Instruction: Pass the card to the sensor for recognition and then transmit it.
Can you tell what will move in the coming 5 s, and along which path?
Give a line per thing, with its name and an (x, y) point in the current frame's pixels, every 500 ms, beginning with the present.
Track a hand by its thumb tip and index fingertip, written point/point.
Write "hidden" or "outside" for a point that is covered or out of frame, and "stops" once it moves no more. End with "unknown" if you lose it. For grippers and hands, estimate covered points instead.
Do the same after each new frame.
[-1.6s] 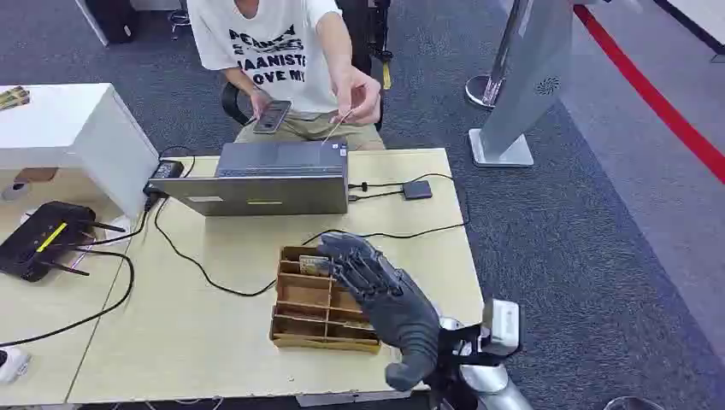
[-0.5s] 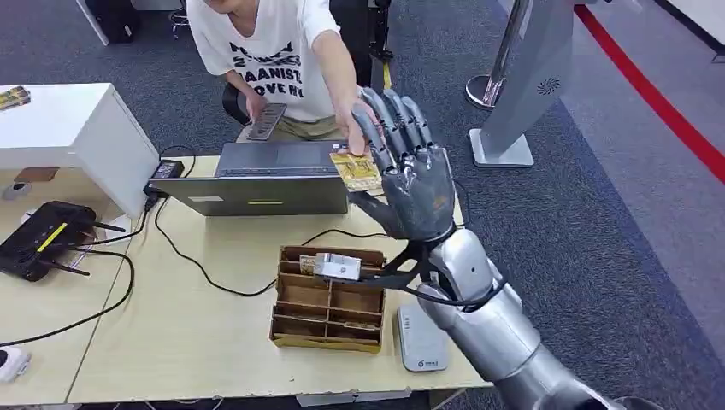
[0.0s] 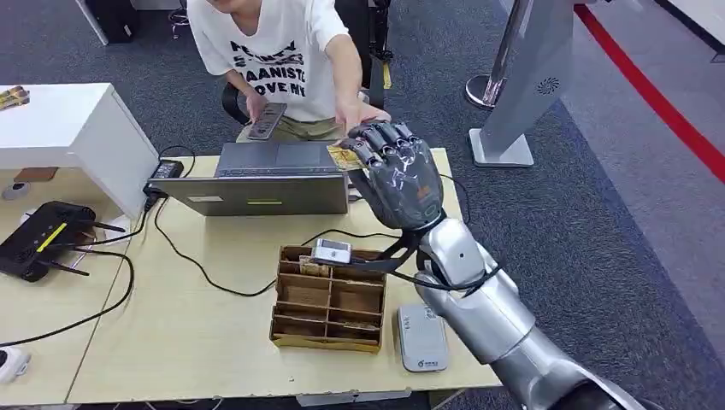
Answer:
orange printed card: (350, 156) (349, 166) (347, 176) (378, 210) (429, 261) (445, 288) (438, 299) (434, 307) (433, 313) (431, 320) (427, 324)
black smartphone: (266, 121) (268, 119) (269, 116) (271, 116) (273, 116) (280, 115) (290, 113) (291, 112) (285, 112) stops
robot hand: (352, 171)/(343, 145) (350, 175)/(348, 152) (349, 180)/(353, 159) (382, 209)/(390, 192) (439, 256)/(449, 243) (457, 282)/(466, 269) (448, 293)/(456, 280) (444, 301)/(451, 288) (443, 307)/(448, 293) (441, 313)/(445, 299) (436, 320)/(439, 304)
human hand on the left: (264, 108)/(254, 123) (264, 108)/(254, 122) (265, 108)/(255, 120) (266, 108)/(257, 119) (269, 108)/(260, 118) (277, 105)/(267, 117) (290, 100)/(277, 116) (293, 98)/(278, 115) (288, 98)/(273, 114) (284, 97)/(270, 113) (281, 101)/(270, 114)
human hand on the right: (350, 135)/(369, 131) (339, 122)/(355, 123) (328, 109)/(340, 115) (328, 114)/(339, 122) (336, 131)/(348, 137) (343, 137)/(354, 143) (350, 135)/(358, 141) (349, 136)/(357, 141) (342, 137)/(351, 143) stops

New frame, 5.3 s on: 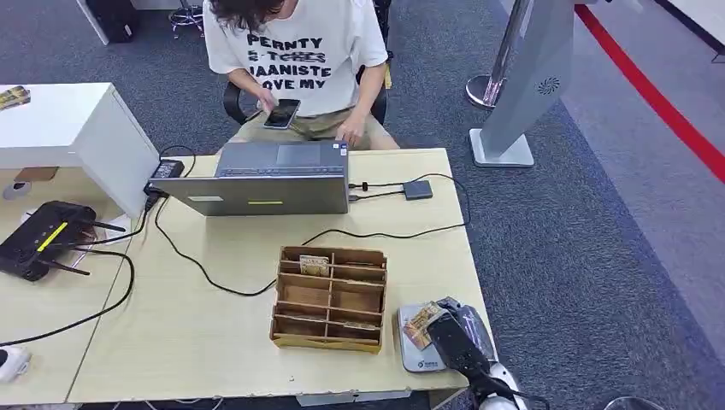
orange printed card: (426, 325) (426, 326) (426, 325) (427, 321) (433, 293) (418, 244) (397, 191) (382, 154) hidden hidden hidden
robot hand: (435, 321)/(438, 304) (435, 321)/(438, 304) (435, 321)/(437, 304) (436, 316)/(438, 301) (442, 289)/(447, 275) (421, 242)/(424, 228) (393, 191)/(393, 178) (374, 157)/(372, 144) (370, 153)/(365, 139) (358, 156)/(351, 142) (345, 165)/(337, 151)
human hand on the left: (275, 105)/(270, 116) (282, 102)/(271, 116) (287, 100)/(273, 115) (291, 99)/(276, 114) (292, 98)/(276, 114) (290, 100)/(276, 115) (286, 102)/(276, 115) stops

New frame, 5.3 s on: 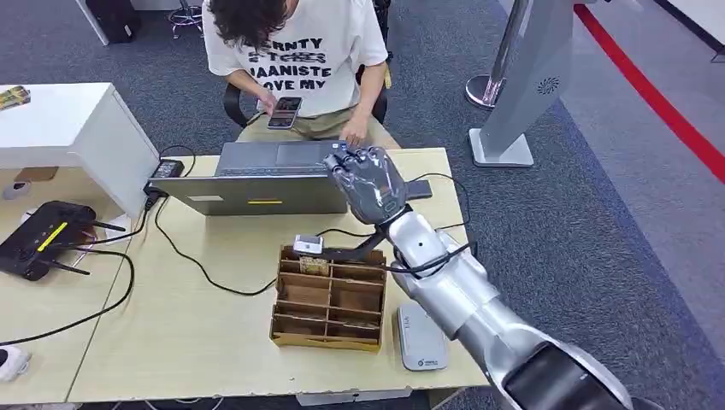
black smartphone: (284, 112) (284, 113) (283, 113) (281, 113) (276, 115) (270, 117) (273, 116) stops
robot hand: (336, 174)/(328, 161) (334, 179)/(327, 167) (334, 180)/(326, 167) (334, 179)/(326, 166) (334, 178)/(326, 164) (333, 177)/(319, 150) (331, 181)/(315, 127) (337, 215)/(356, 134) (346, 283)/(387, 185) (363, 334)/(358, 238) (386, 359)/(330, 276)
human hand on the left: (275, 106)/(272, 117) (275, 106)/(272, 117) (274, 107)/(270, 117) (273, 107)/(268, 117) (268, 108)/(263, 118) (264, 108)/(258, 120) (266, 108)/(260, 119) stops
human hand on the right: (341, 139)/(350, 147) (341, 140)/(350, 148) (340, 134)/(356, 144) (339, 127)/(362, 139) (329, 148)/(353, 152) (326, 159)/(350, 160) (361, 143)/(385, 154) (390, 158)/(412, 162) (391, 169)/(417, 165) stops

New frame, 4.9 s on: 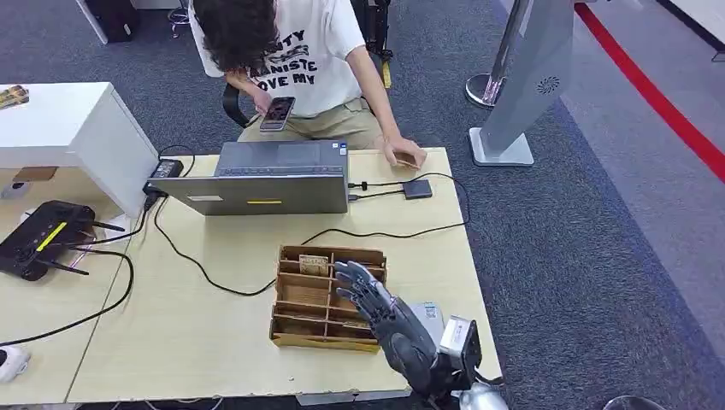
robot hand: (387, 351)/(336, 266) (383, 381)/(313, 304) (344, 350)/(351, 255) (343, 305)/(346, 281) (344, 297)/(343, 287) (344, 300)/(342, 284) (343, 302)/(341, 280) (347, 300)/(343, 274) (351, 297)/(345, 268) (356, 293)/(350, 269) (360, 288)/(357, 274)

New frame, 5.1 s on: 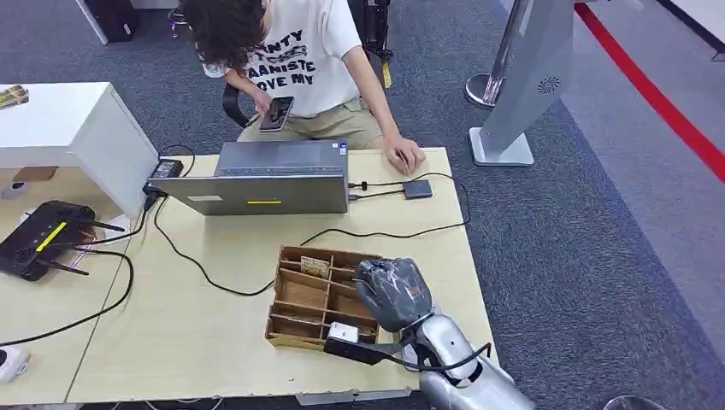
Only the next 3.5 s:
yellow printed card: (366, 277) (362, 251) (386, 233) (395, 208) (359, 162) (334, 155) (313, 159) (301, 162)
robot hand: (361, 287)/(358, 275) (373, 267)/(373, 258) (397, 255)/(398, 246) (406, 231)/(407, 222) (370, 180)/(369, 169) (342, 170)/(340, 157) (318, 170)/(314, 157) (304, 171)/(299, 157)
human hand on the right: (403, 170)/(413, 168) (402, 170)/(413, 167) (401, 166)/(413, 167) (401, 163)/(413, 165) (391, 155)/(409, 160) (357, 153)/(376, 156) (318, 154)/(336, 153) (294, 154)/(313, 152)

